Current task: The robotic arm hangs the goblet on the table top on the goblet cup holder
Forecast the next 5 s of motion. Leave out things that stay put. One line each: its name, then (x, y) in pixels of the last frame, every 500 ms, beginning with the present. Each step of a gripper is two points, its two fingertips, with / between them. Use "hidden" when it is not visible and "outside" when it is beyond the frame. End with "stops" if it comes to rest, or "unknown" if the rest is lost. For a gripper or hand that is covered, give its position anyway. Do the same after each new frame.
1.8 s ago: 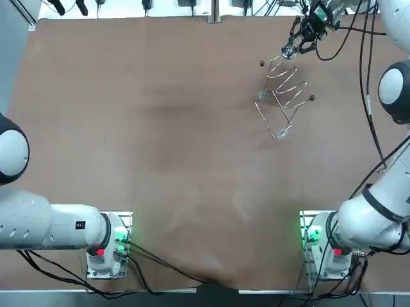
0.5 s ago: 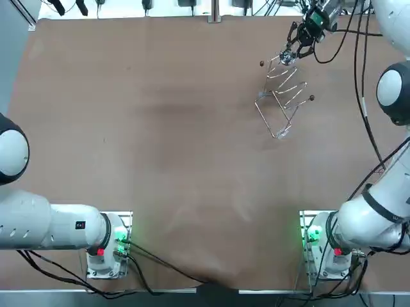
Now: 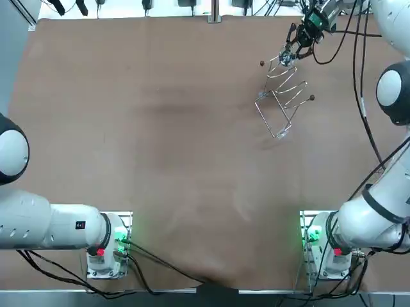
clear glass goblet: (286, 60) (287, 58) (288, 57) (288, 57) (289, 56) (291, 55) (291, 56) (289, 57) (289, 58) (292, 56) (295, 53)
right gripper: (281, 58)/(286, 61) (283, 55)/(288, 59) (283, 55)/(288, 58) (284, 54)/(289, 58) (284, 54)/(289, 58) (286, 53)/(291, 57) (286, 53)/(291, 57) (285, 55)/(290, 58) (284, 55)/(290, 59) (287, 53)/(292, 57) (290, 51)/(295, 55)

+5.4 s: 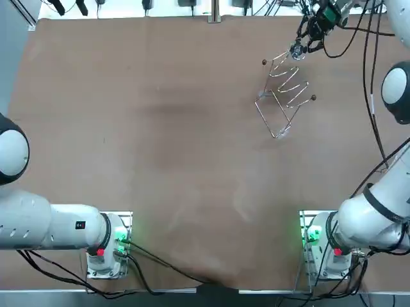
clear glass goblet: (297, 52) (299, 48) (297, 45) (293, 45) (291, 47) (290, 50) (291, 51) (289, 53) (288, 54) (289, 52) (290, 50)
right gripper: (291, 50)/(297, 54) (294, 46)/(299, 50) (292, 43)/(297, 47) (288, 43)/(293, 46) (286, 45)/(291, 49) (285, 48)/(290, 52) (286, 48)/(291, 52) (284, 50)/(289, 54) (283, 51)/(288, 55) (283, 50)/(289, 54) (284, 47)/(290, 51)

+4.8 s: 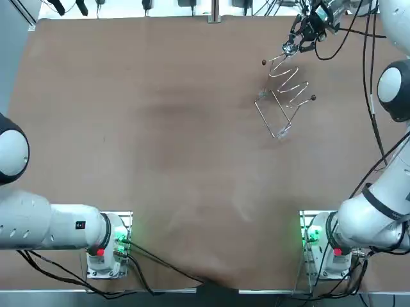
clear glass goblet: (289, 51) (290, 49) (291, 49) (299, 47) (299, 51) (297, 54) (292, 58) (290, 59) (288, 61) (286, 63) (284, 63)
right gripper: (284, 49)/(289, 52) (285, 47)/(290, 51) (286, 46)/(291, 50) (294, 45)/(299, 49) (294, 49)/(299, 52) (292, 52)/(298, 56) (287, 55)/(292, 59) (285, 57)/(291, 61) (284, 58)/(289, 62) (282, 60)/(287, 64) (280, 60)/(285, 64)

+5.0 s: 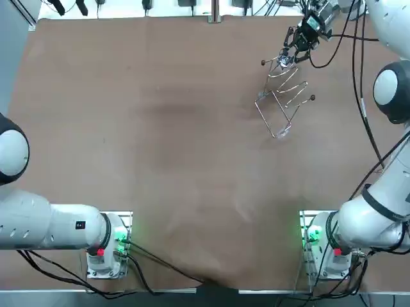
clear glass goblet: (284, 63) (284, 64) (283, 65) (281, 68) (279, 72) stops
right gripper: (280, 60)/(285, 64) (279, 61)/(284, 65) (279, 61)/(284, 65) (278, 60)/(285, 67) (280, 56)/(290, 68) (286, 50)/(298, 65) (293, 43)/(305, 62) (303, 25)/(316, 44) (321, 14)/(336, 28) outside outside

